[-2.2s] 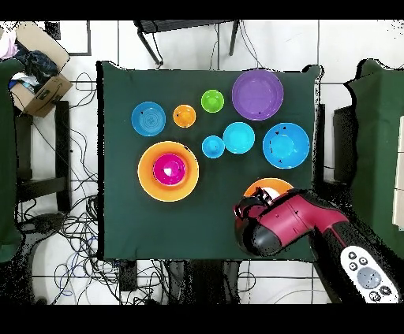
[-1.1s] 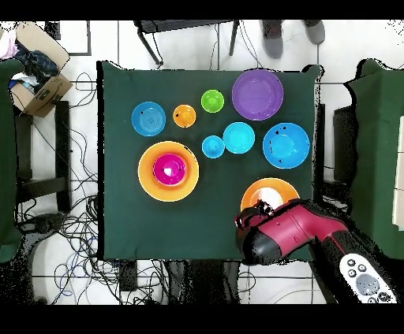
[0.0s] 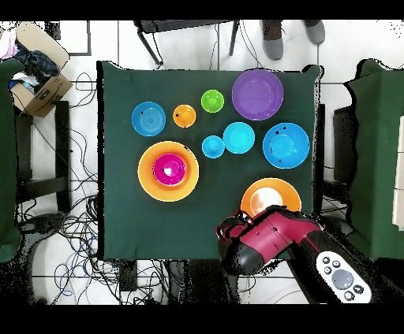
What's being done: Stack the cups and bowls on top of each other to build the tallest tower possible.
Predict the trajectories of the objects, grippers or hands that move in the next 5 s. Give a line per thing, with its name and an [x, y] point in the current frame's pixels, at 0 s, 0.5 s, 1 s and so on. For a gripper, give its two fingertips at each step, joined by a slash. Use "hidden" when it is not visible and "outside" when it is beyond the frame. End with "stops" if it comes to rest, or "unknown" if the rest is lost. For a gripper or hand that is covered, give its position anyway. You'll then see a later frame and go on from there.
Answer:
gripper: [225, 218]/[234, 210] [225, 219]/[233, 211] [232, 222]/[242, 214] [239, 222]/[249, 215] [239, 223]/[249, 216] [238, 224]/[247, 217] [241, 225]/[250, 217] [242, 224]/[250, 216] [236, 224]/[245, 216] [239, 228]/[247, 220] [243, 231]/[251, 223]

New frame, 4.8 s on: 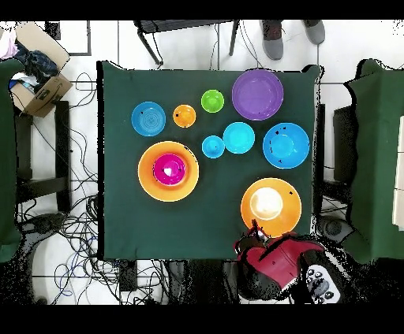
gripper: [243, 230]/[251, 223] [241, 233]/[249, 225] [237, 233]/[246, 226] [239, 233]/[248, 227] [242, 233]/[251, 226] [243, 231]/[252, 225] [243, 229]/[253, 224] [244, 229]/[254, 223] [246, 227]/[256, 222] [248, 224]/[258, 219] [251, 220]/[253, 219]

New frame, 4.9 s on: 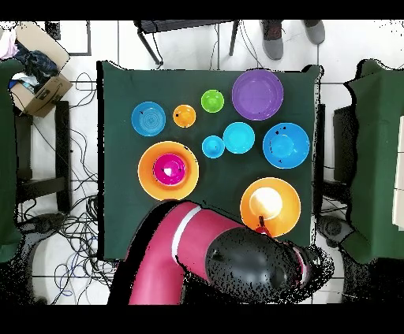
large orange bowl: [270, 207] [278, 207] [283, 212] [282, 213] [240, 218] [212, 219] [207, 210] [215, 204] [213, 200] stops
gripper: [247, 223]/[257, 218] [254, 217]/[254, 217] [256, 215]/[256, 215] [251, 221]/[251, 221] [208, 234]/[208, 234] [184, 235]/[184, 235] [177, 218]/[177, 218] [185, 209]/[185, 209] [184, 202]/[184, 202] [185, 204]/[185, 204] [187, 207]/[187, 207]

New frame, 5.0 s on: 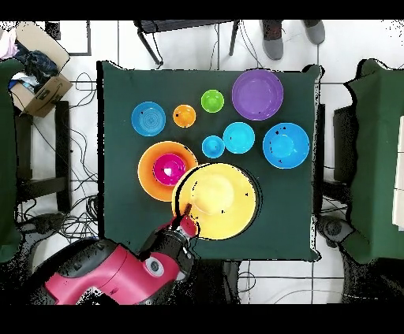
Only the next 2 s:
large orange bowl: [213, 201] [209, 199] [204, 196] [202, 190] [199, 188]
gripper: [188, 207]/[188, 207] [184, 206]/[184, 206] [179, 203]/[179, 203] [177, 193]/[177, 193] [175, 189]/[175, 189]

